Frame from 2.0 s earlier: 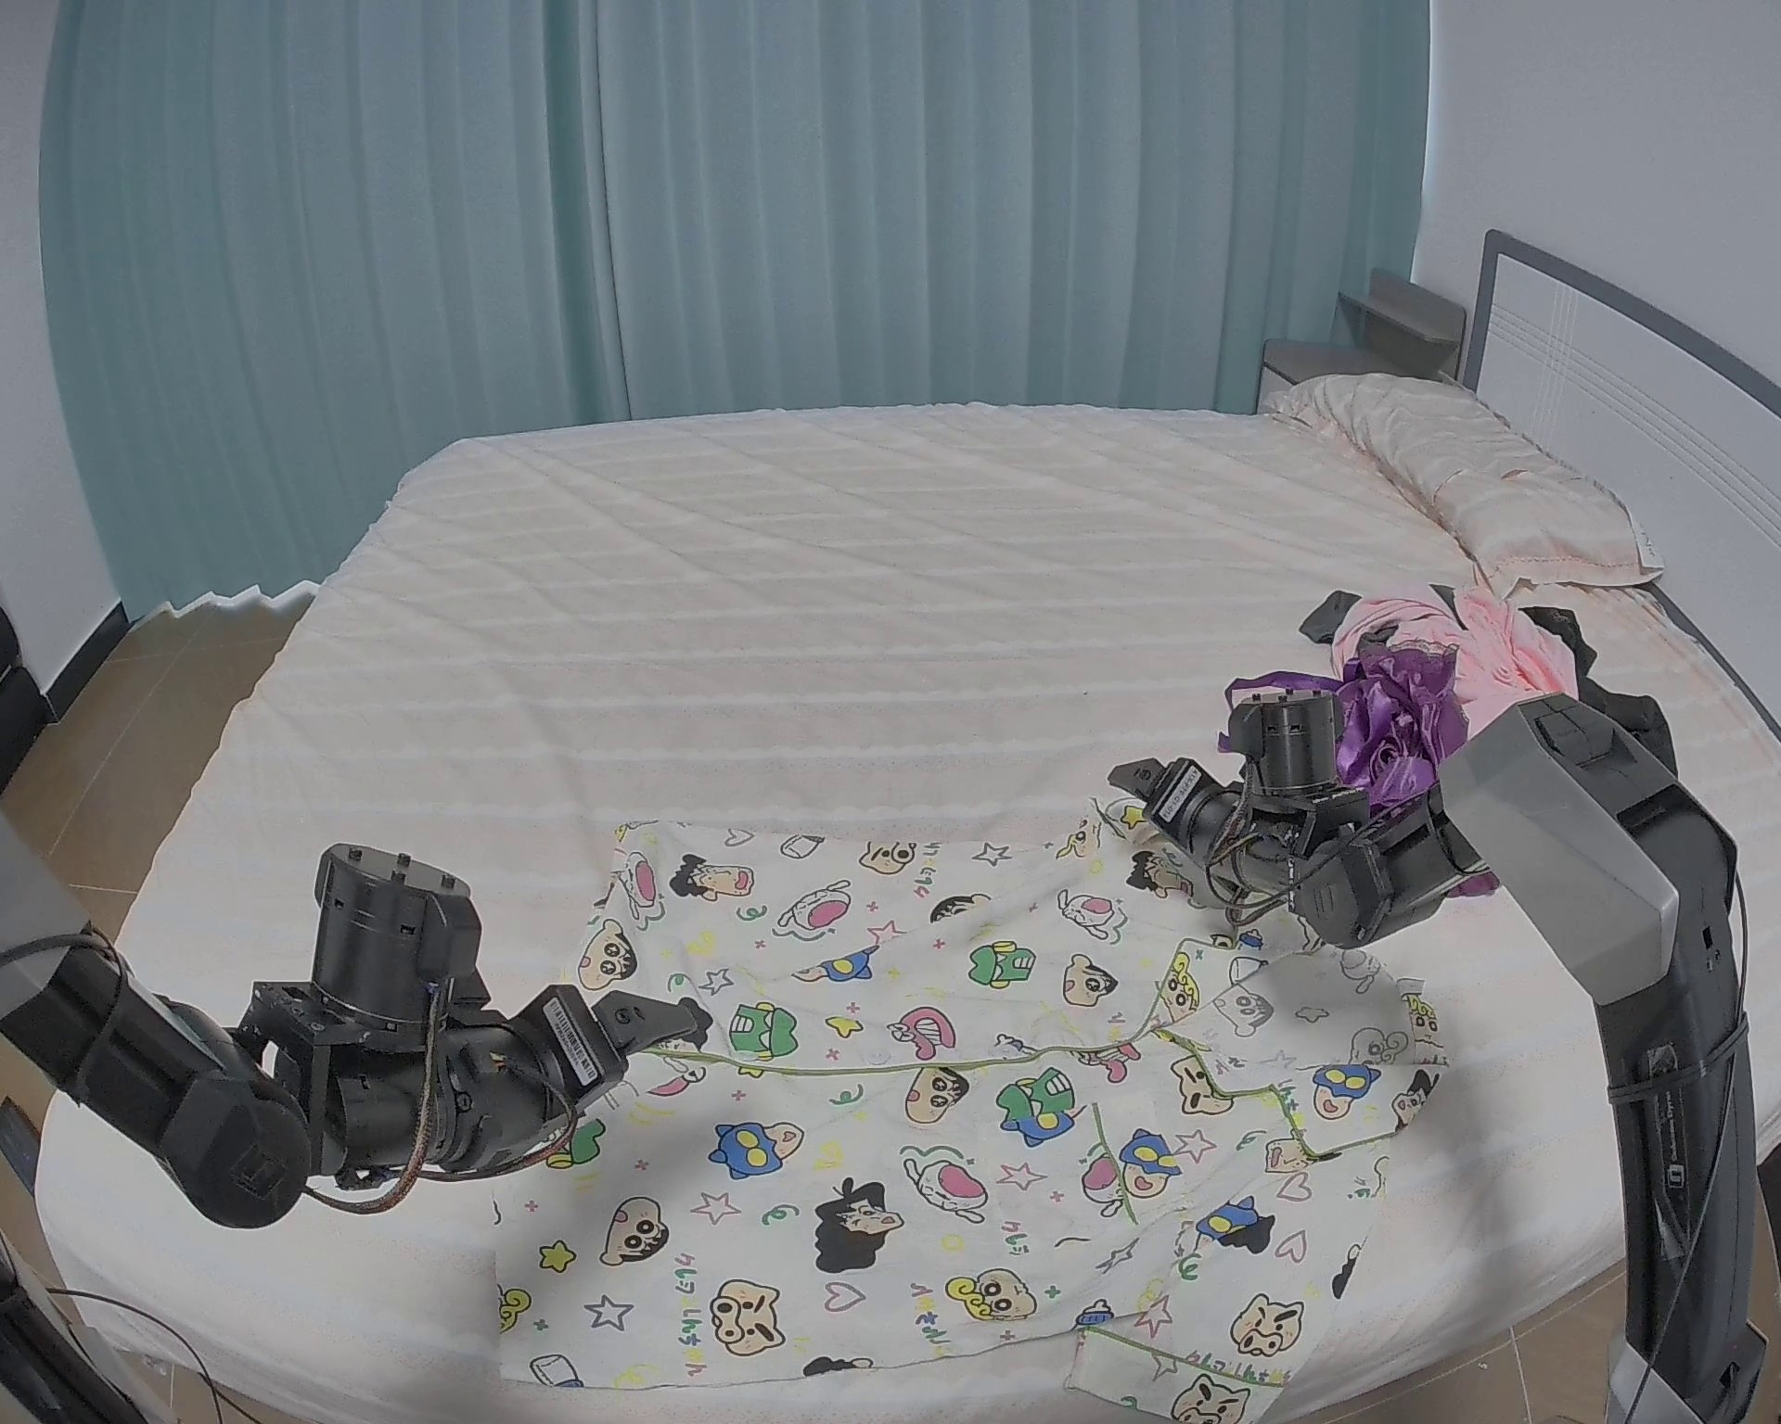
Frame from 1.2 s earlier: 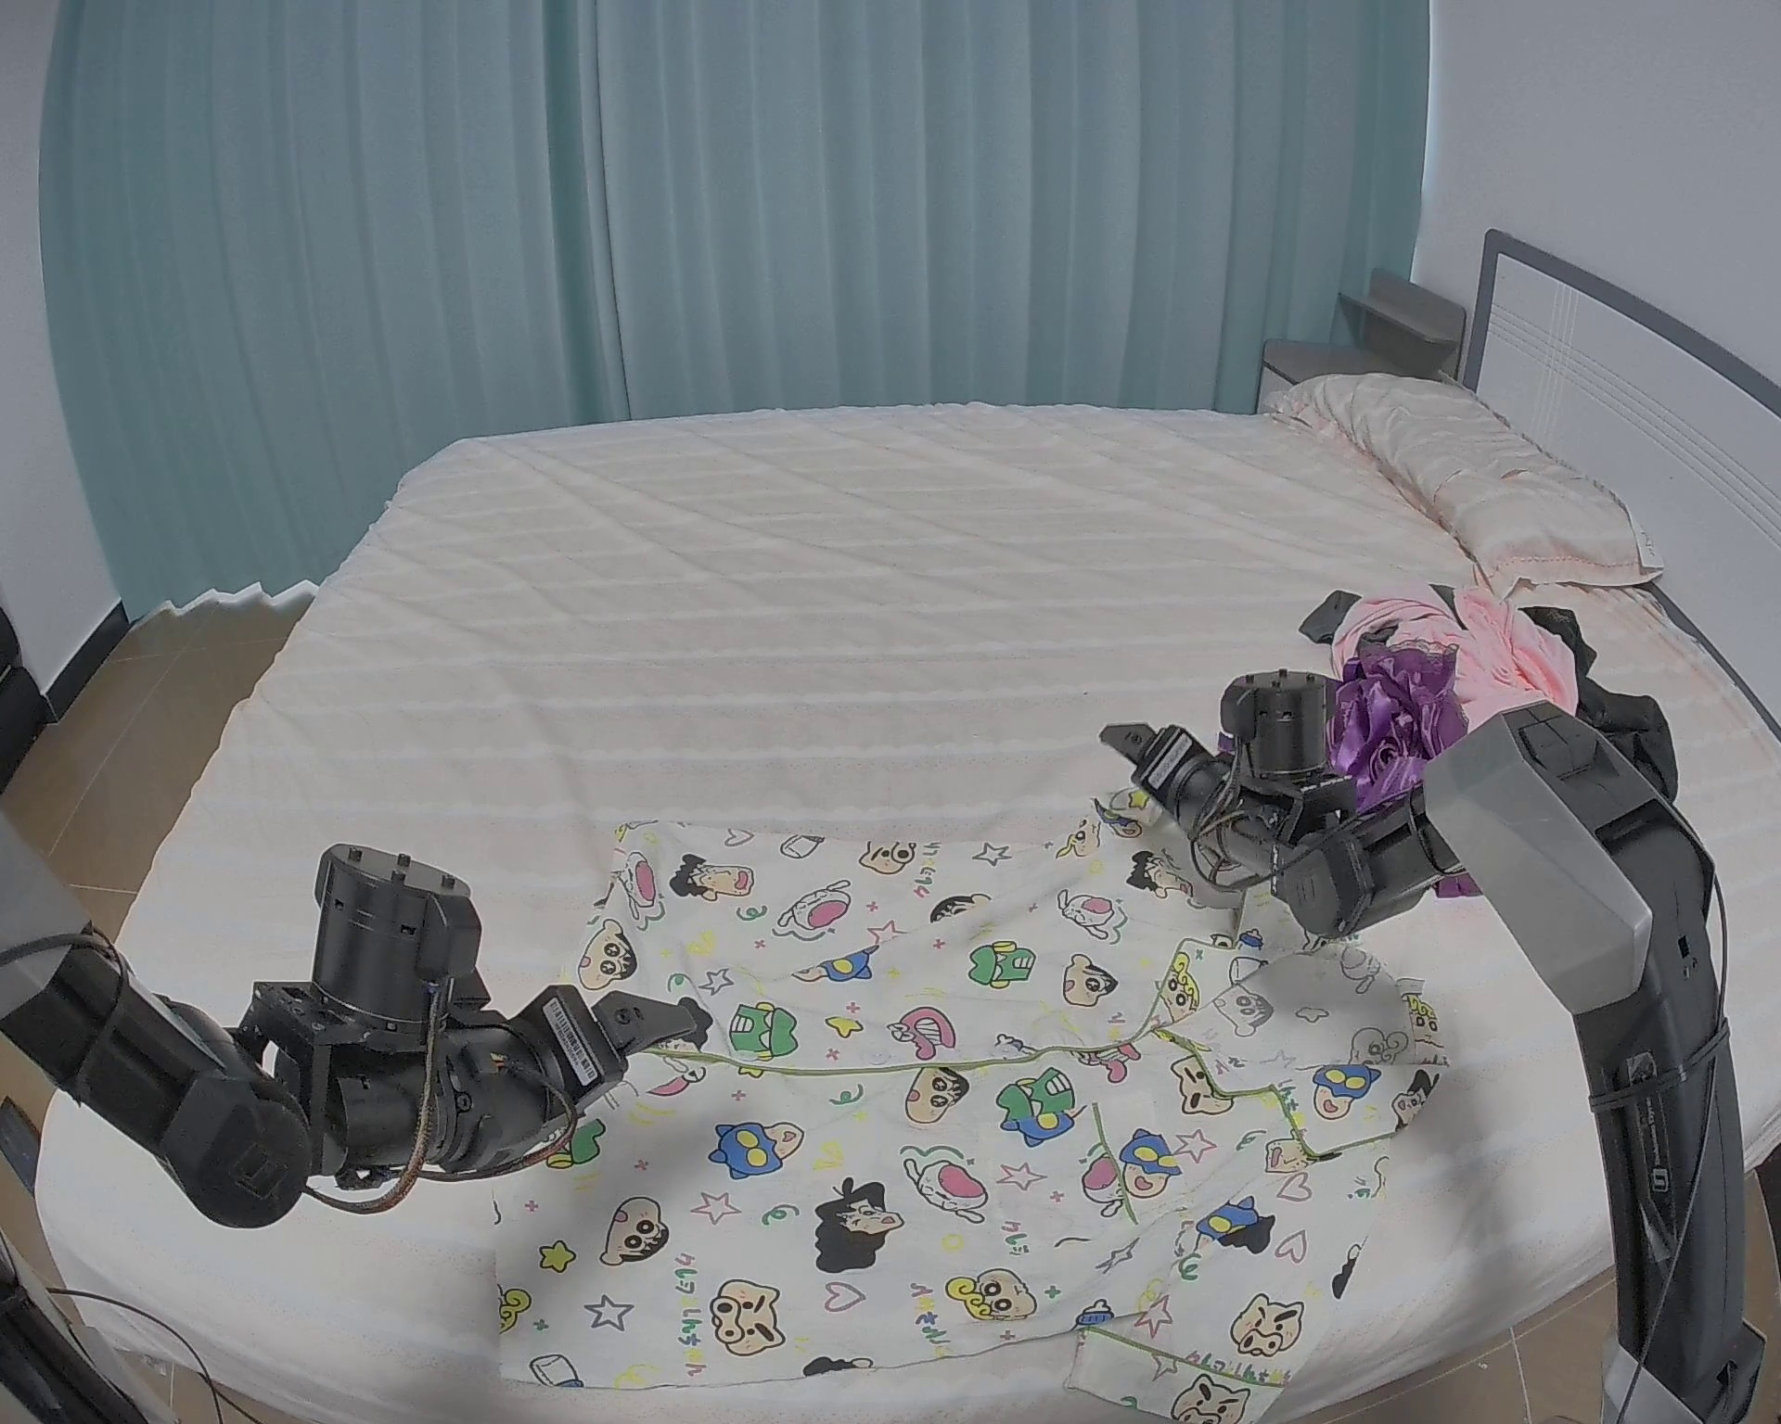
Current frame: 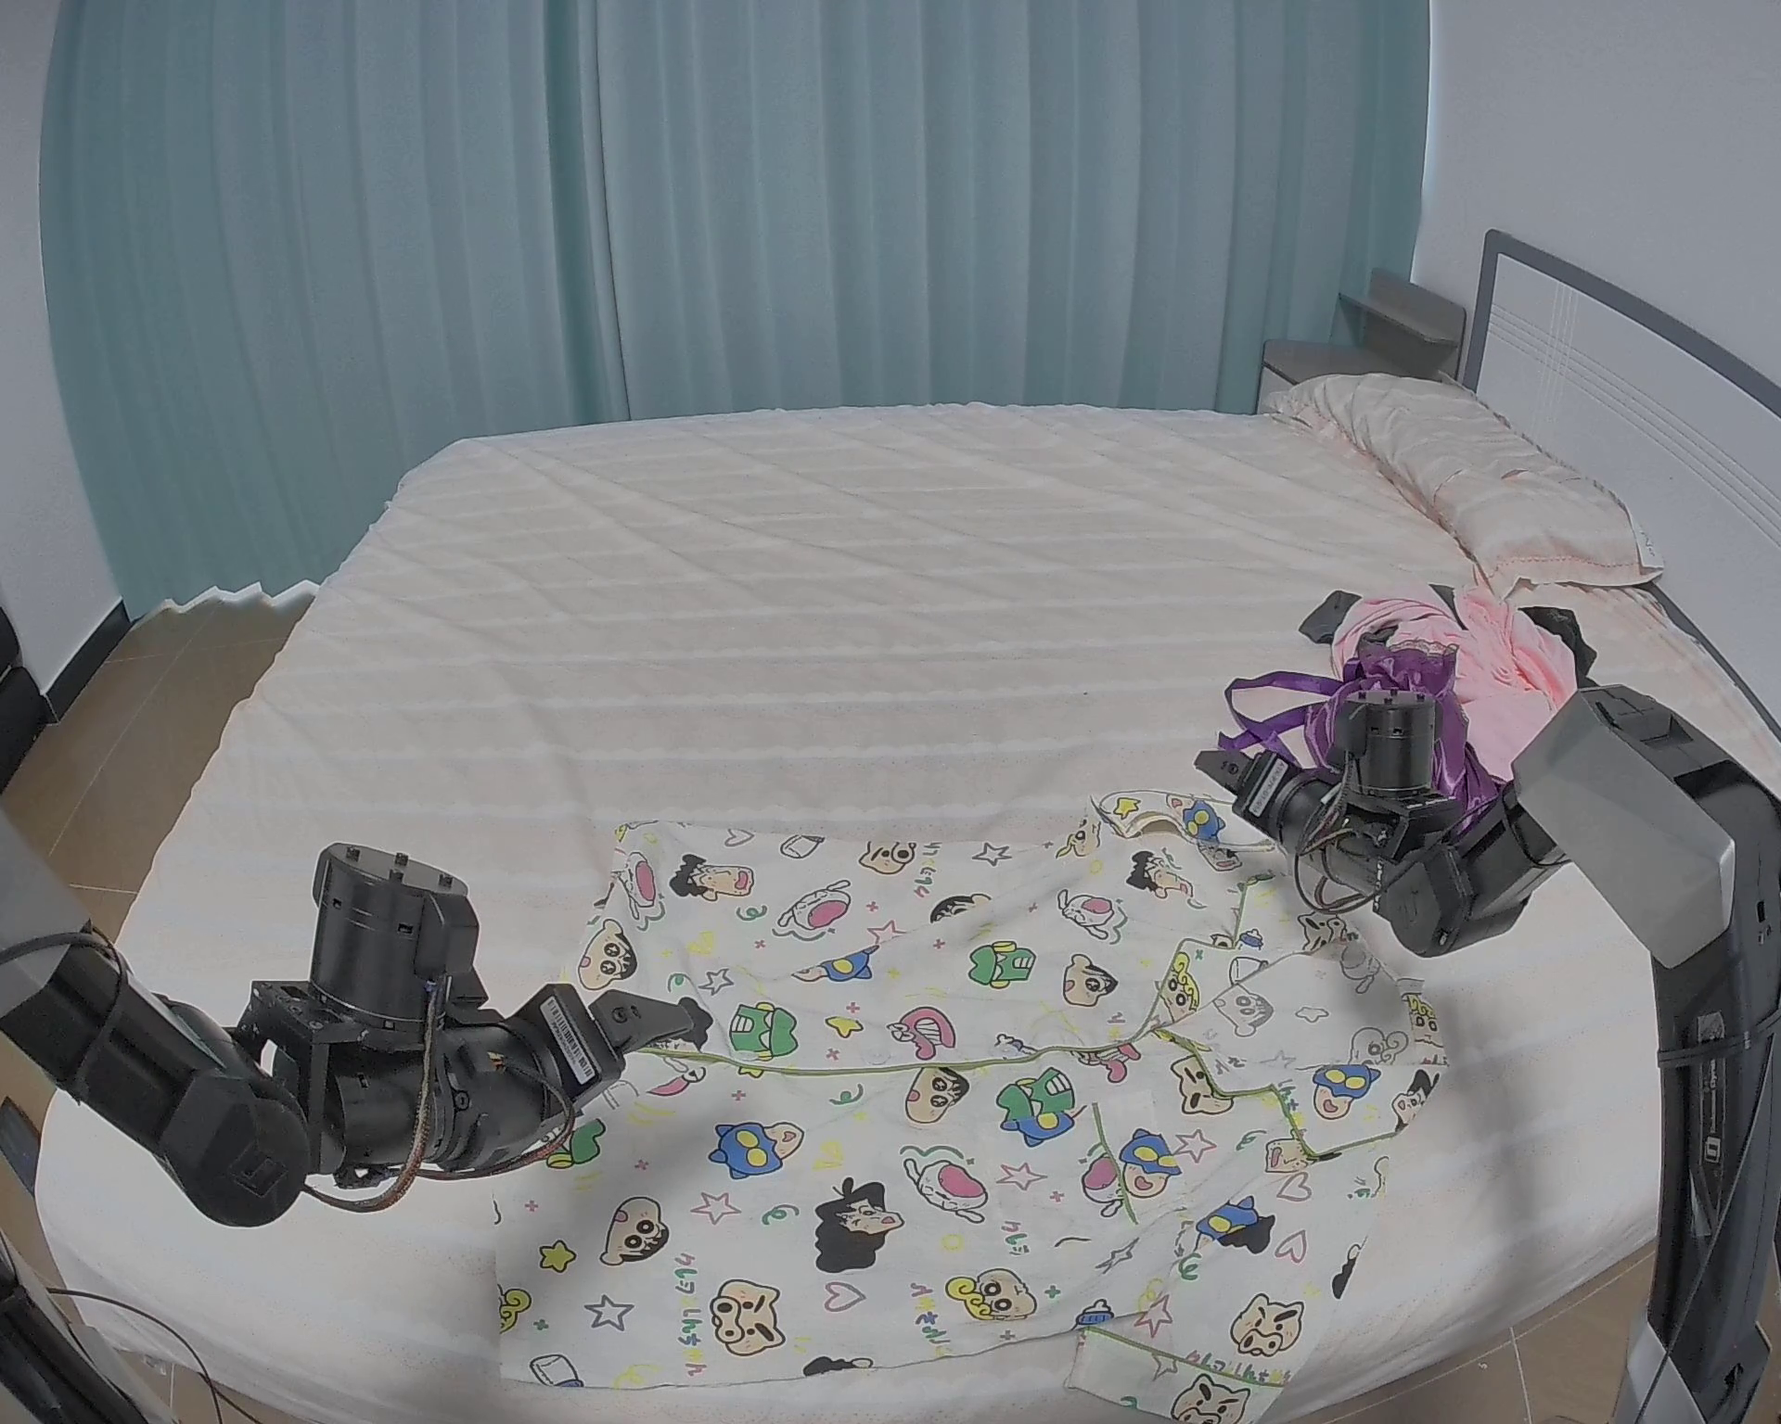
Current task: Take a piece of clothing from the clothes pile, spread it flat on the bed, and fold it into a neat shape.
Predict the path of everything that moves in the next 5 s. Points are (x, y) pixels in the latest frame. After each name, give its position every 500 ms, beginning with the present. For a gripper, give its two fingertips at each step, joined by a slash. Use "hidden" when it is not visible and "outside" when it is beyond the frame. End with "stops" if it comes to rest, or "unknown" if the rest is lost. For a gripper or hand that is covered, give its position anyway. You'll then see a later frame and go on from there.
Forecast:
robot's right gripper: (1208, 760)/(1285, 816) (1227, 777)/(1297, 840) (1215, 776)/(1276, 849) (1197, 783)/(1260, 856) (1193, 771)/(1257, 843) (1236, 627)/(1286, 706) (1242, 642)/(1293, 721) (1241, 681)/(1293, 764) (1230, 739)/(1296, 809) (1218, 736)/(1290, 803) (1149, 768)/(1225, 833)

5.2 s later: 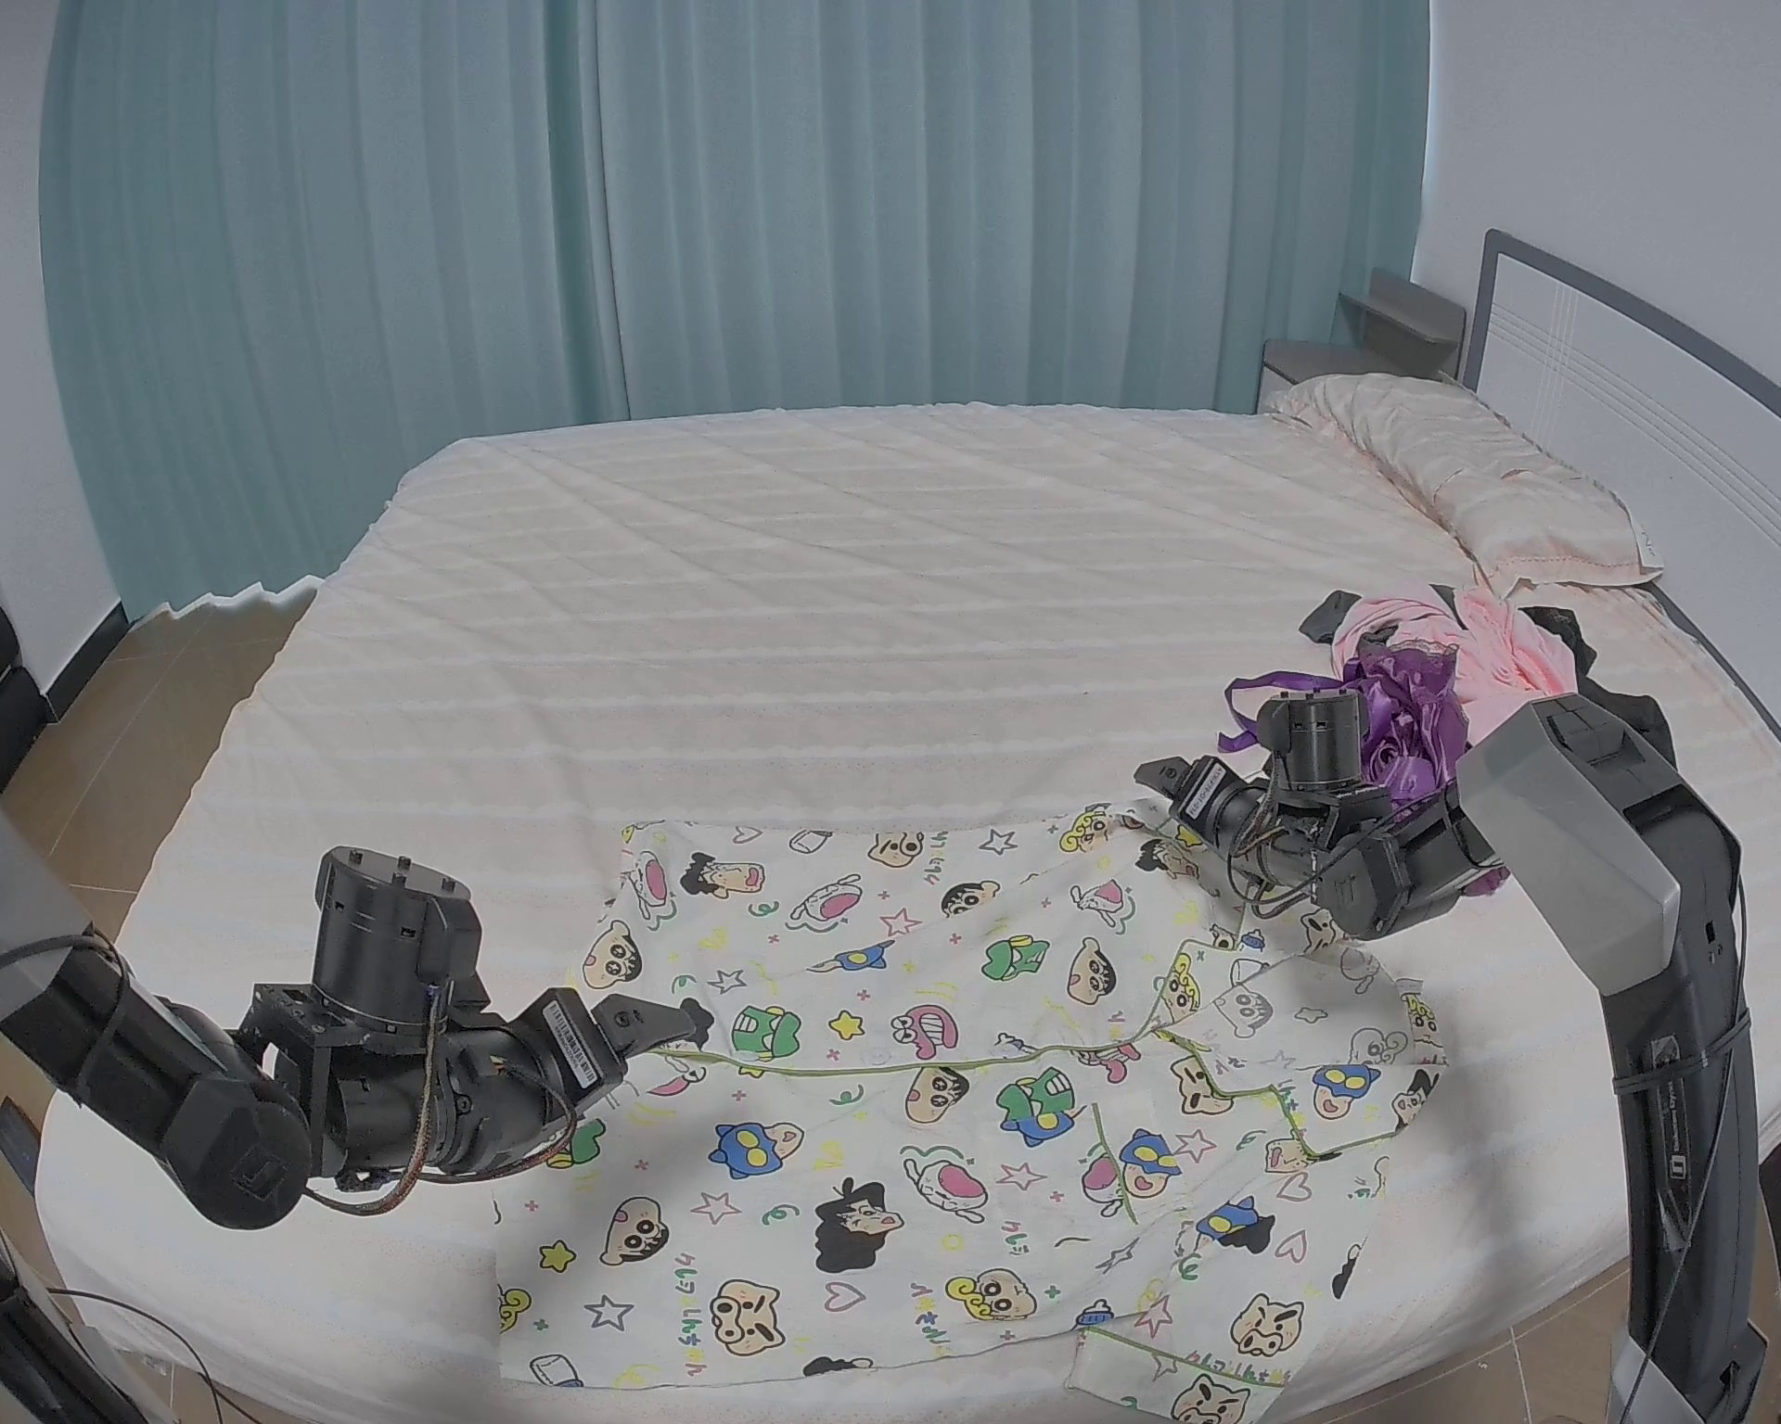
robot's left gripper: (576, 1109)/(684, 1027) (576, 1110)/(684, 1029) (577, 1114)/(685, 1033) (579, 1105)/(686, 1023) (555, 1081)/(656, 994) (522, 1072)/(611, 983) (476, 1178)/(570, 1139) (478, 1177)/(570, 1141) (529, 1187)/(535, 1185) (568, 1191)/(574, 1191) (674, 1258)/(681, 1258)
robot's right gripper: (1146, 775)/(1222, 839) (1142, 783)/(1219, 847) (1151, 589)/(1204, 673) (1164, 676)/(1229, 748) (1210, 775)/(1286, 840) (1294, 907)/(1369, 967) (1355, 1016)/(1429, 1074) (1349, 1022)/(1425, 1079) stops

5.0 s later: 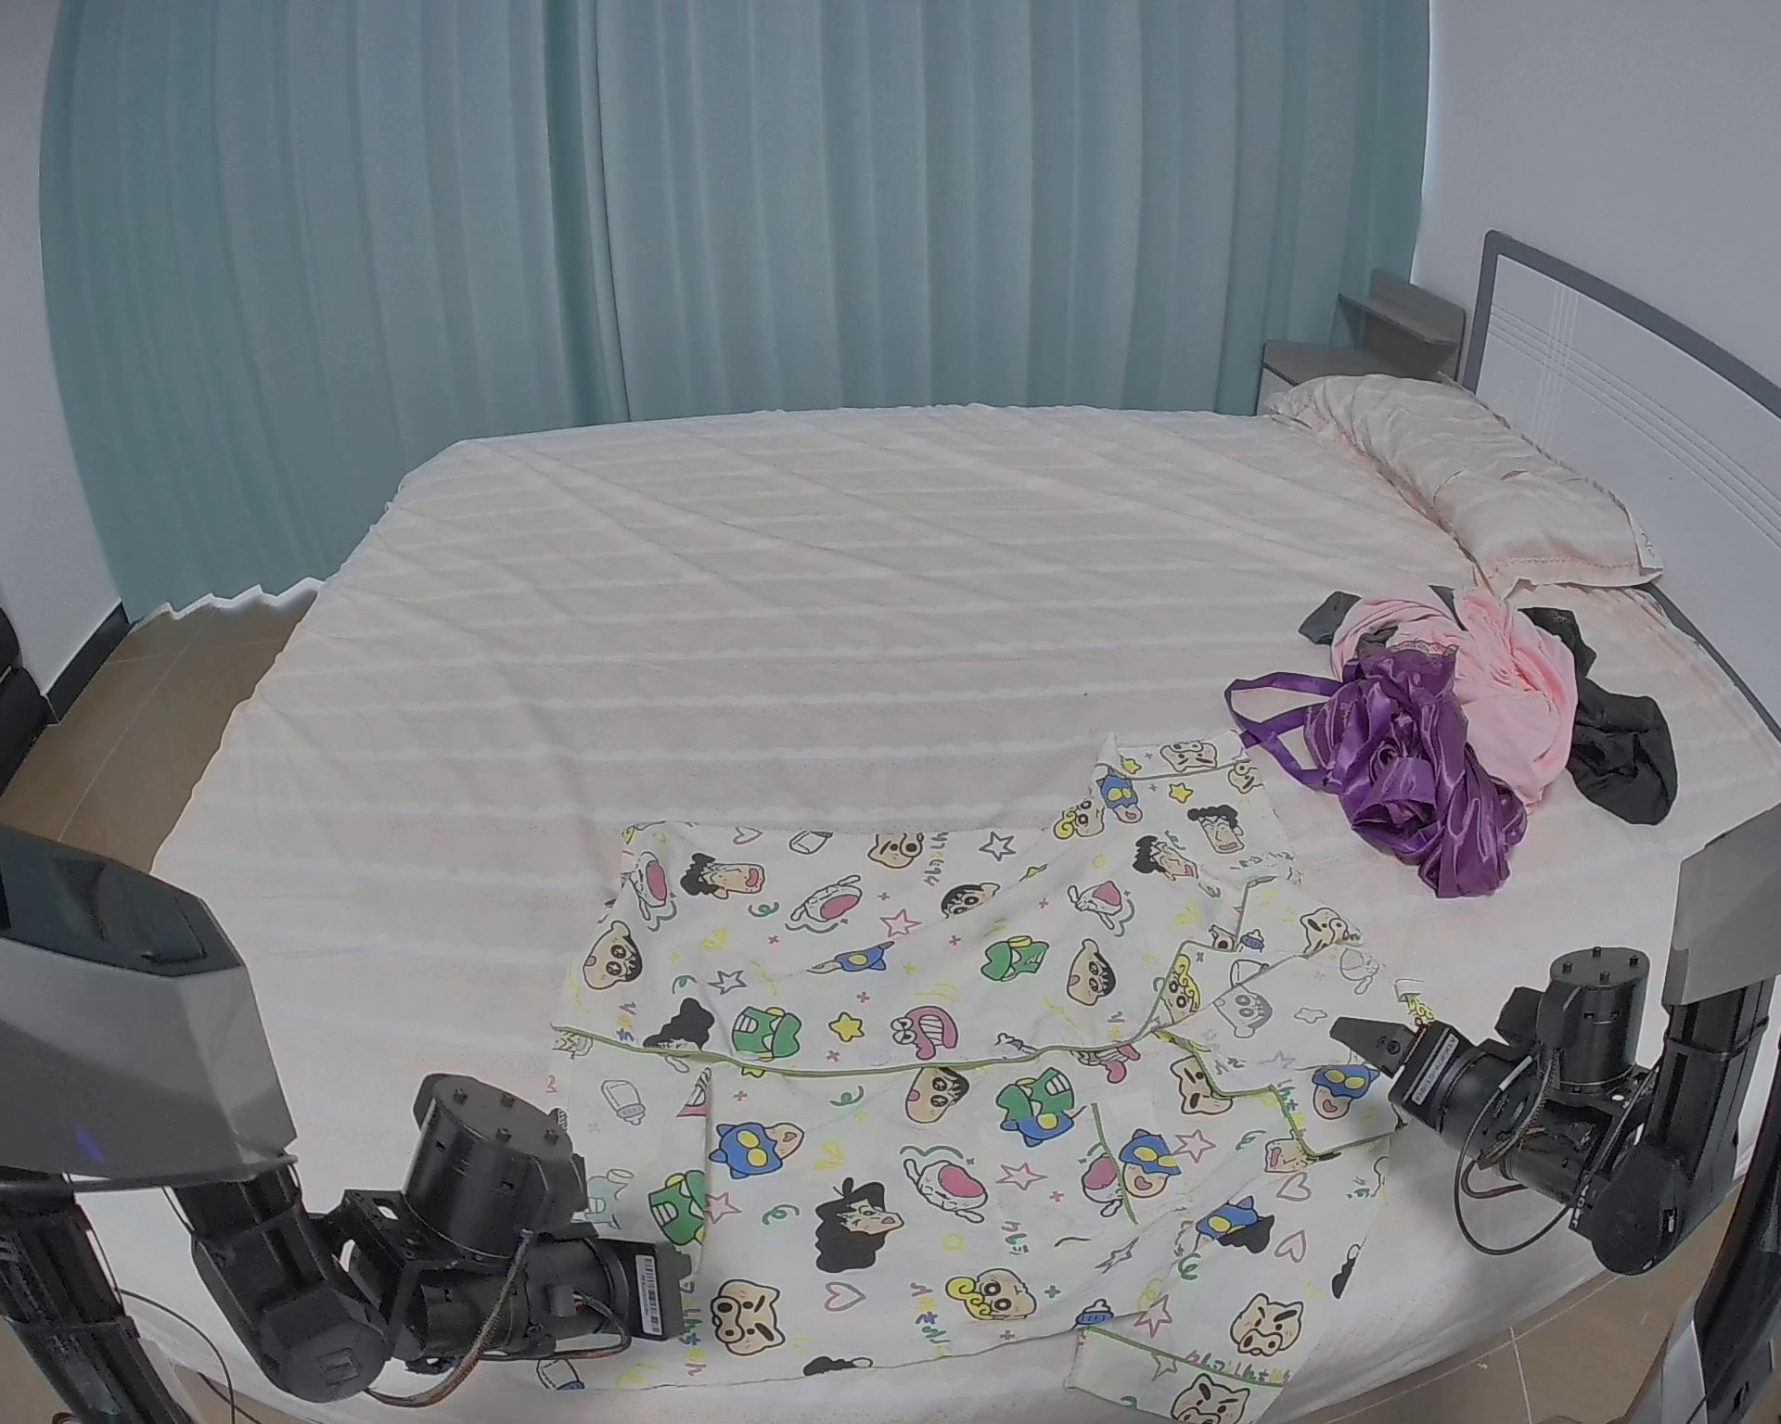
robot's left gripper: (674, 1258)/(681, 1258) (714, 1320)/(722, 1321) (698, 1334)/(761, 1347) (644, 1293)/(781, 1297) (654, 1289)/(762, 1223) (672, 1288)/(761, 1196) (674, 1261)/(758, 1162) (626, 1214)/(708, 1114) (652, 1193)/(671, 1170) (579, 1123)/(584, 1119) (531, 1097)/(536, 1093)

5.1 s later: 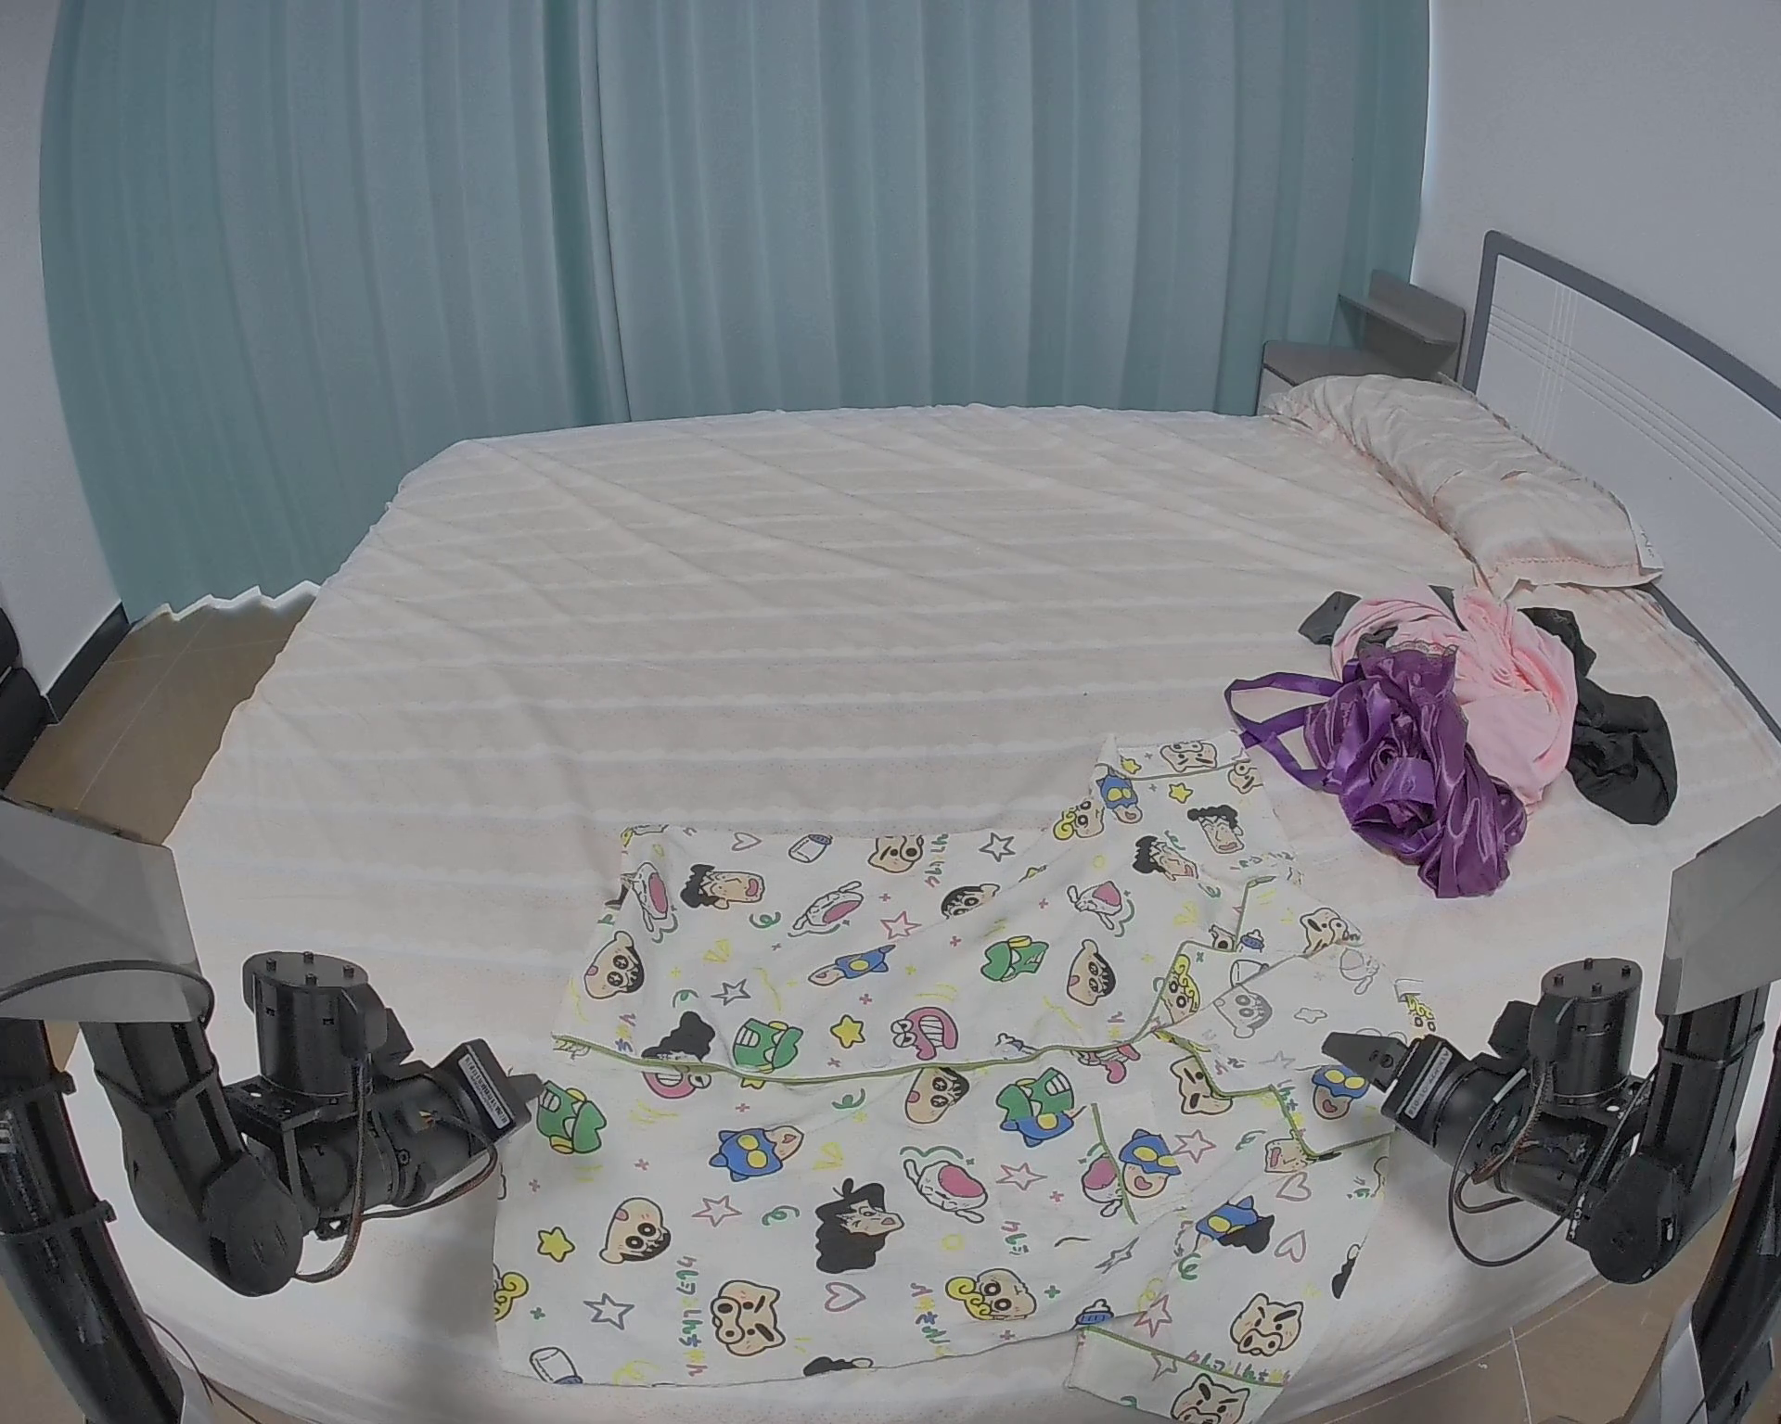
white cartoon-print pajama shirt: (974, 1101) (974, 1101) (974, 1101) (972, 1059) (970, 1016) (969, 987) (970, 978) stops
robot's left gripper: (532, 1088)/(536, 1084) (477, 1116)/(547, 1055) (462, 1153)/(535, 1084) (494, 1197)/(574, 1133) (501, 1246)/(596, 1200) (521, 1234)/(618, 1180) (548, 1197)/(554, 1193) (519, 1134)/(523, 1129) (516, 1122)/(521, 1117) (530, 1133)/(535, 1128) (540, 1141)/(545, 1137)
robot's right gripper: (1332, 1041)/(1405, 1099) (1331, 1042)/(1405, 1099) (1333, 1051)/(1409, 1105) (1322, 1059)/(1400, 1110) (1320, 1062)/(1398, 1112) (1301, 1078)/(1382, 1125) (1281, 1110)/(1366, 1151) (1237, 1133)/(1327, 1166) (1275, 1139)/(1280, 1141) (1309, 1056)/(1314, 1058) (1300, 1039)/(1380, 1074)

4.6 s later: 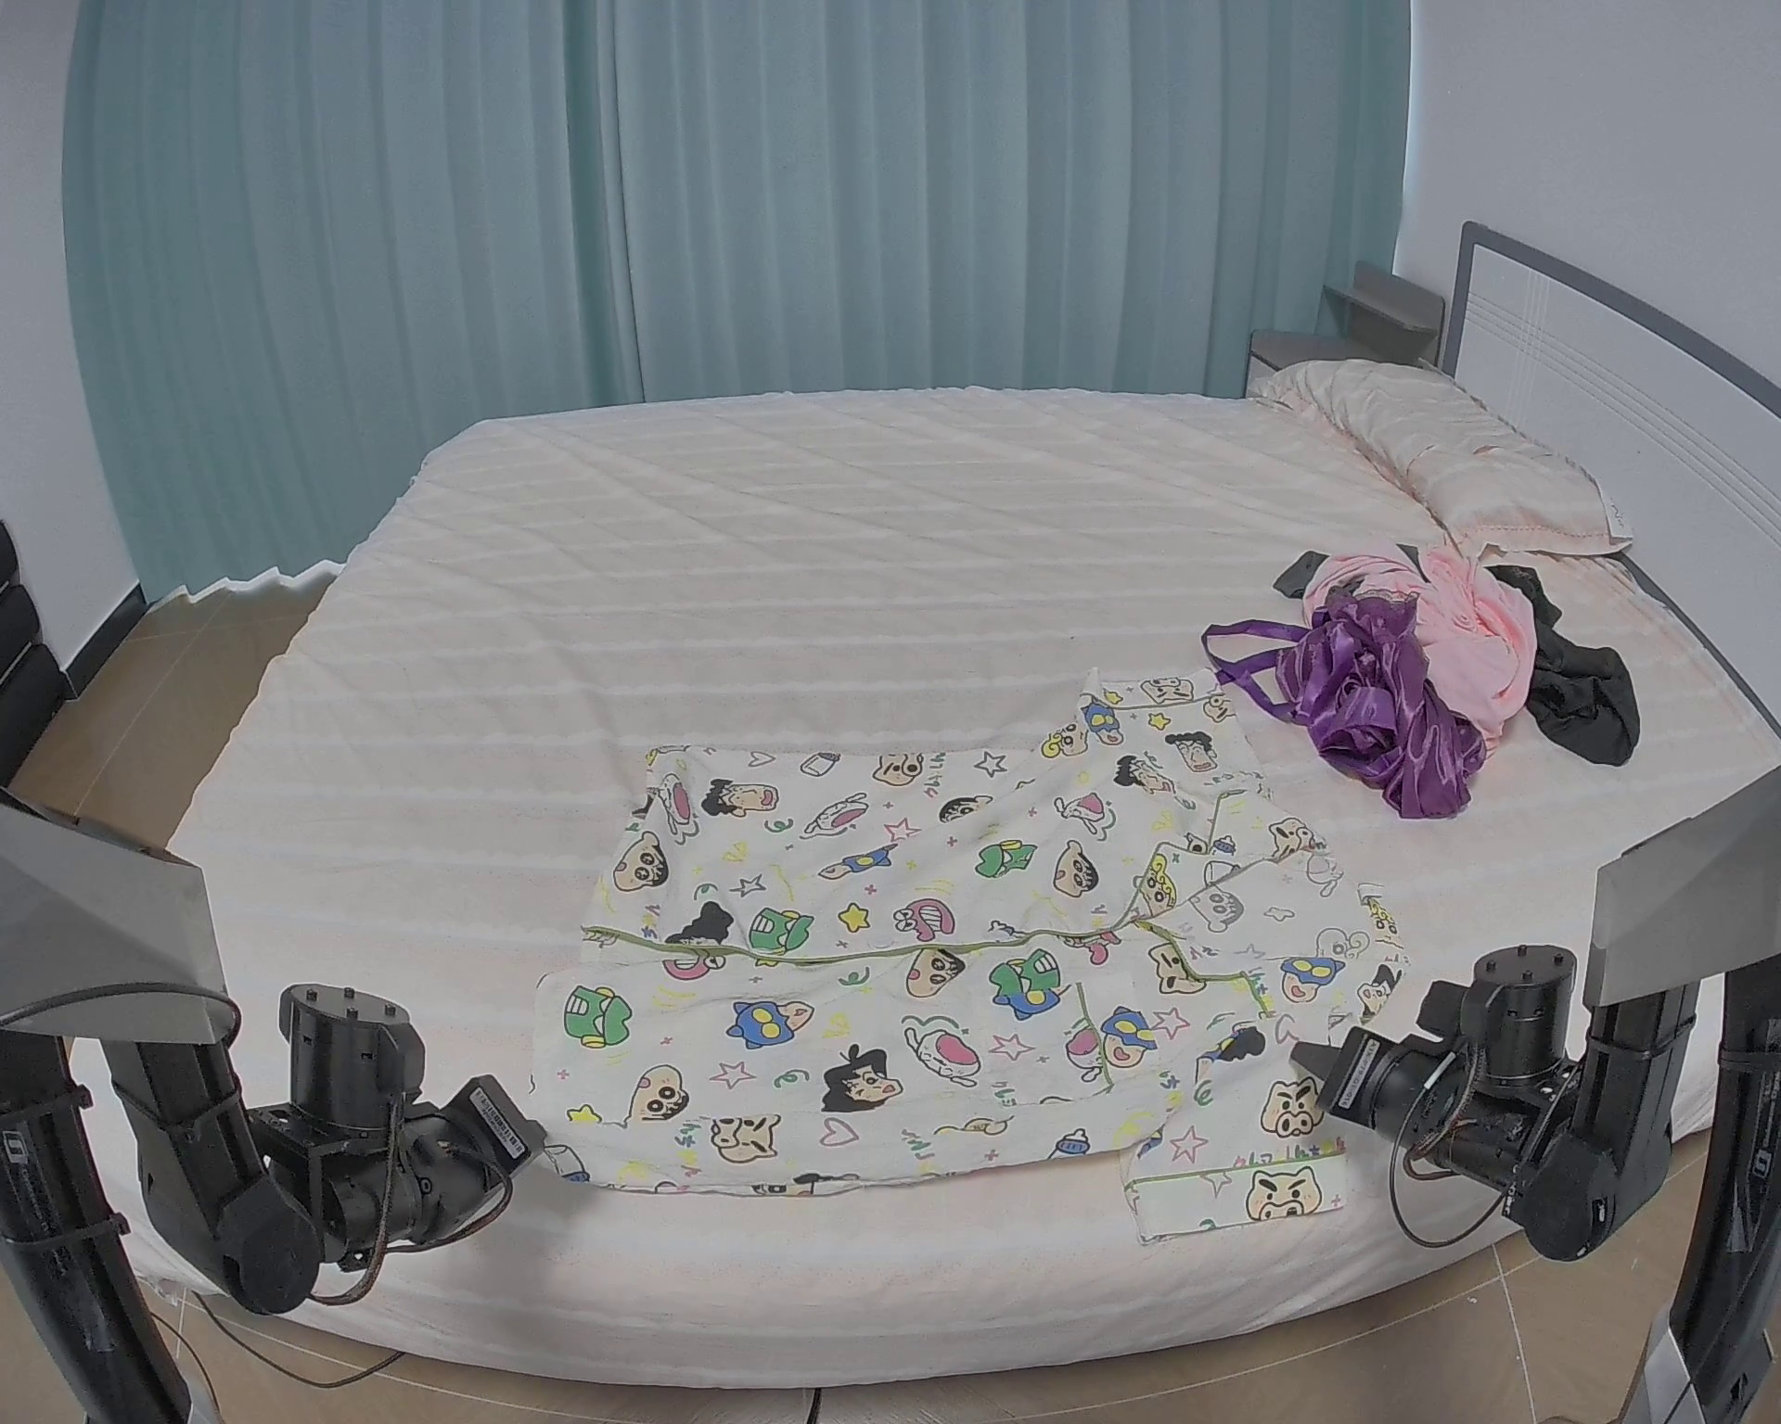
white cartoon-print pajama shirt: (974, 968) (974, 971) (974, 972) (974, 973) (975, 981) (976, 991) (976, 997) (975, 1003) (974, 1007) (974, 1007) (978, 1051)
robot's left gripper: (534, 1135)/(539, 1131) (540, 1141)/(545, 1137) (547, 1145)/(553, 1140) (549, 1145)/(554, 1141) (553, 1157)/(558, 1153) (545, 1217)/(552, 1215) (546, 1232)/(553, 1230) (542, 1265)/(549, 1263) (490, 1266)/(599, 1242) (472, 1186)/(578, 1140) (470, 1166)/(570, 1110)
robot's right gripper: (1302, 1047)/(1316, 1053) (1306, 1056)/(1386, 1085) (1267, 1162)/(1355, 1161) (1281, 1186)/(1322, 1185) (1330, 1212)/(1336, 1211) (1369, 1247)/(1375, 1246) (1393, 1278)/(1399, 1275) (1399, 1299)/(1404, 1296) (1350, 1311)/(1451, 1262) (1355, 1278)/(1456, 1236) (1354, 1278)/(1455, 1236)

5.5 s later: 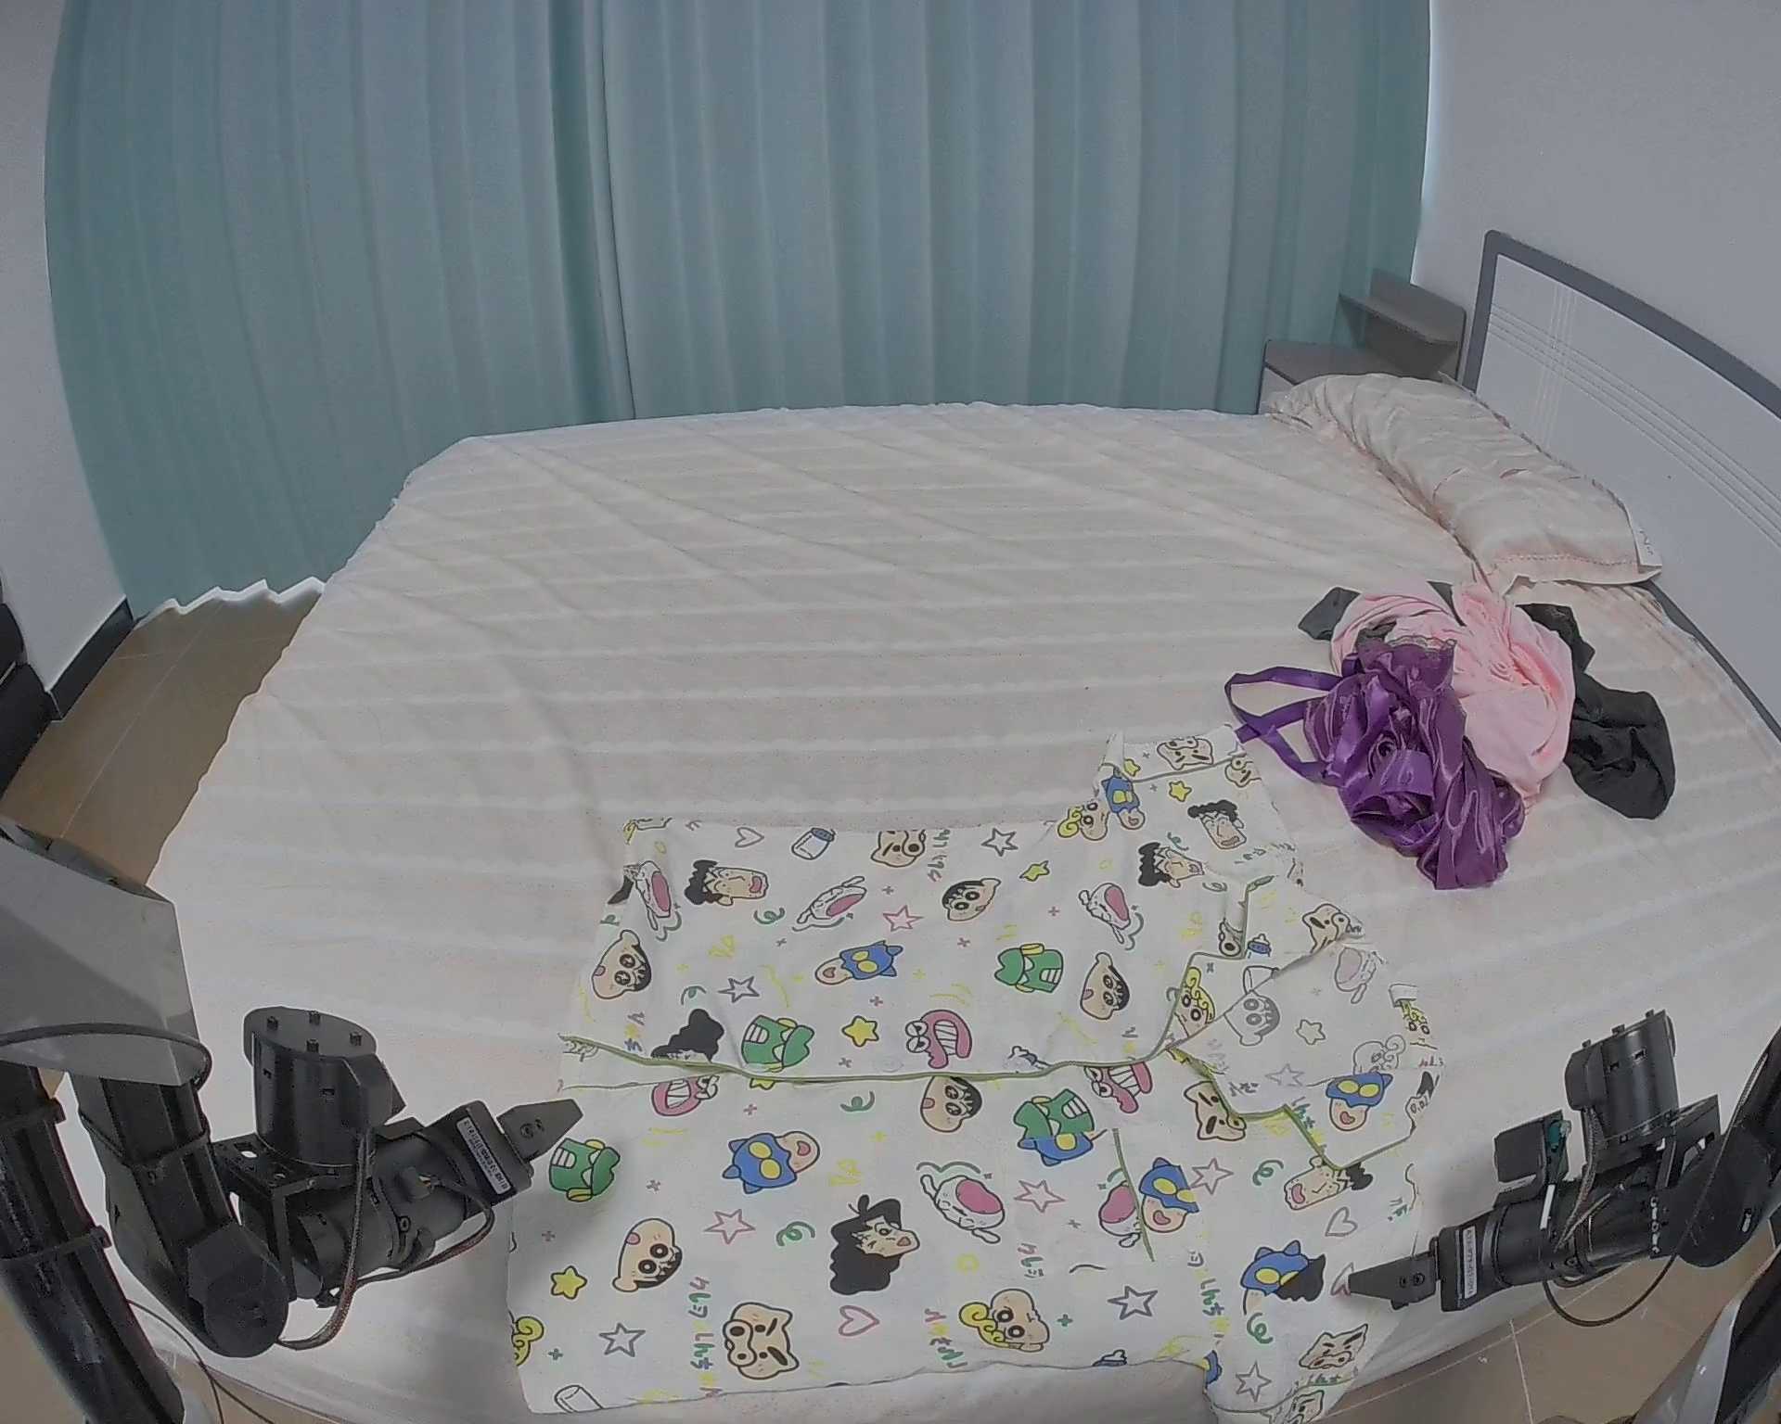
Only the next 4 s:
robot's left gripper: (472, 1167)/(572, 1111) (496, 1139)/(593, 1083) (509, 1133)/(602, 1082) (547, 1121)/(552, 1118) (527, 1081)/(532, 1078) (510, 1069)/(515, 1066) (483, 1087)/(544, 1046) (456, 1025)/(534, 961) (561, 1012)/(614, 913)

